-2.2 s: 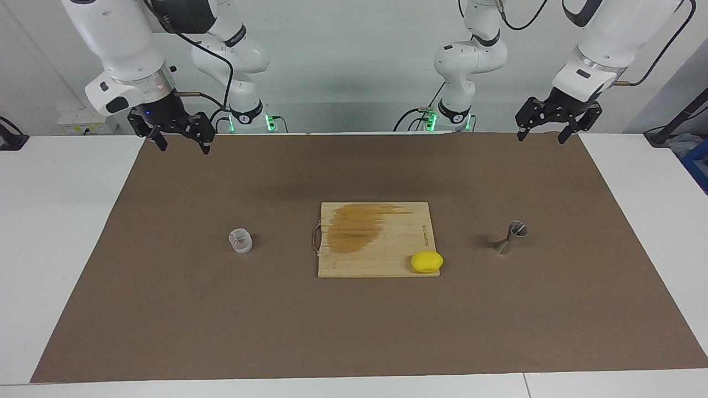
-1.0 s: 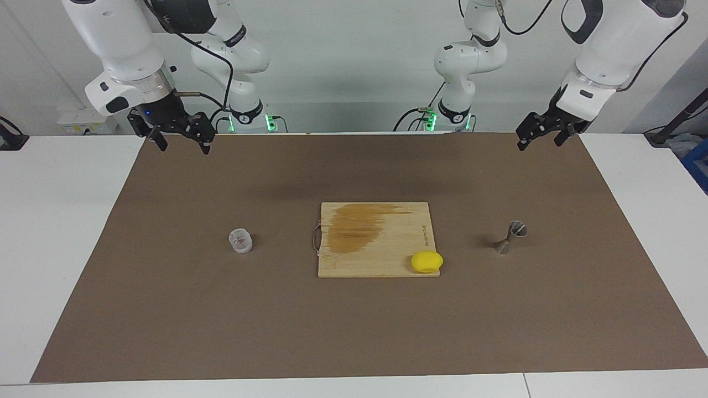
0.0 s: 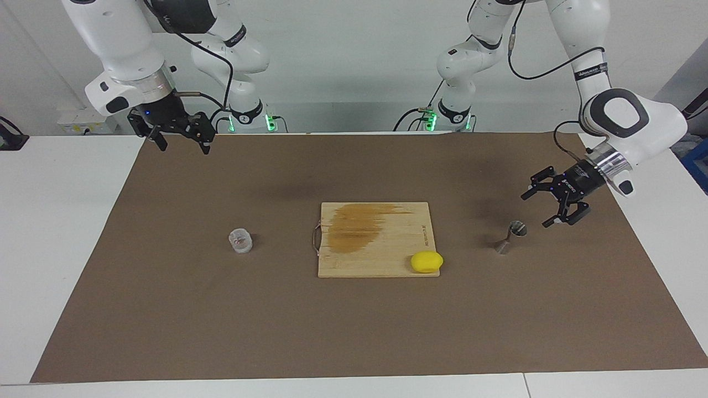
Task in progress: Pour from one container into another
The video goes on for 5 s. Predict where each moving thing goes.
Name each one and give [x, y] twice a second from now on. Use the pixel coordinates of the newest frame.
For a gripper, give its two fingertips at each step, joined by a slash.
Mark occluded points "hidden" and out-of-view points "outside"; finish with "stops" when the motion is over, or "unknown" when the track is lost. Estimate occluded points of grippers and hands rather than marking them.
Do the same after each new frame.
metal jigger: [511, 237] [511, 237] [511, 237] [511, 237] [511, 237] [511, 237] [511, 237] [511, 237] [512, 238] [510, 238] [484, 232]
robot's left gripper: [545, 225]/[524, 200] [542, 225]/[516, 202] [533, 232]/[508, 210] [535, 238]/[508, 216] [535, 240]/[508, 219] [533, 241]/[508, 222] [529, 242]/[508, 226] [527, 241]/[510, 228] [527, 241]/[512, 230] [532, 242]/[516, 231] [501, 234]/[485, 221]

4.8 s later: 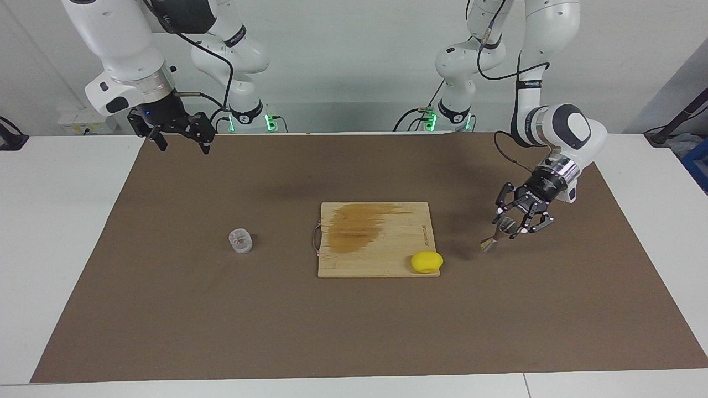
metal jigger: [498, 234] [455, 226] [386, 218] [368, 222] [353, 226] [349, 228] stops
robot's left gripper: [514, 237]/[498, 225] [464, 229]/[450, 213] [394, 222]/[381, 208] [365, 228]/[353, 215] [355, 228]/[343, 215] [353, 231]/[341, 219] [353, 232]/[341, 219] [355, 233]/[340, 217] [362, 235]/[340, 212] [375, 226]/[350, 205] [392, 233]/[368, 212]
robot's right gripper: [167, 148]/[206, 151] [167, 148]/[206, 151] [167, 148]/[206, 151] [167, 148]/[206, 151] [180, 152]/[211, 164] [202, 150]/[214, 172] [199, 172]/[201, 198] [216, 208]/[210, 235] [221, 213]/[217, 240] [224, 225]/[221, 251] [232, 226]/[229, 252]

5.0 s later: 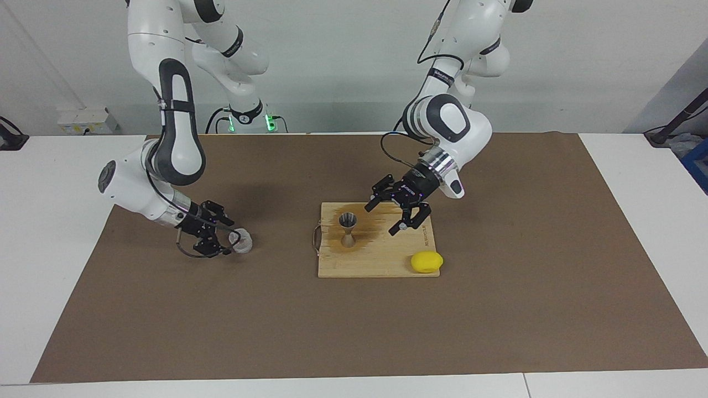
small clear glass: [240, 240] [240, 240] [240, 240] [240, 240] [240, 240] [241, 240] [252, 238] [279, 234] [301, 232] [322, 230] [332, 229]
robot's left gripper: [392, 233]/[368, 212] [389, 229]/[378, 208] [417, 221]/[420, 203] [474, 210]/[486, 194] [490, 207]/[519, 200] [506, 183]/[542, 182] [512, 160]/[549, 158] [523, 153]/[559, 150] [517, 146]/[552, 144] [520, 143]/[555, 141] [521, 142]/[556, 140]
robot's right gripper: [232, 226]/[230, 252] [238, 228]/[233, 254] [244, 228]/[240, 255] [246, 230]/[241, 256] [247, 232]/[243, 255] [249, 237]/[246, 252] [264, 236]/[261, 251] [284, 233]/[281, 249] [301, 231]/[298, 247] [322, 230]/[320, 246] [327, 229]/[327, 243]

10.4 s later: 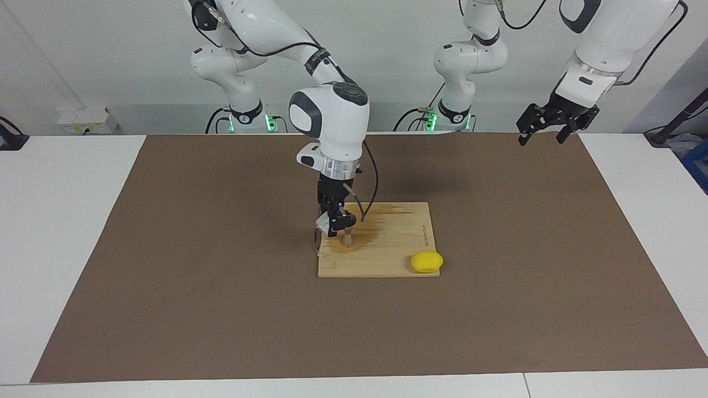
small clear glass: [327, 223] [317, 227] [304, 234] [255, 243] [235, 245] stops
robot's right gripper: [326, 222]/[333, 235] [318, 225]/[322, 239] [288, 240]/[289, 255] [258, 245]/[258, 259] [241, 244]/[239, 258] [241, 243]/[239, 257] [240, 238]/[237, 260] [219, 229]/[218, 254] [206, 208]/[225, 225] [217, 194]/[248, 201] [176, 160]/[214, 168]

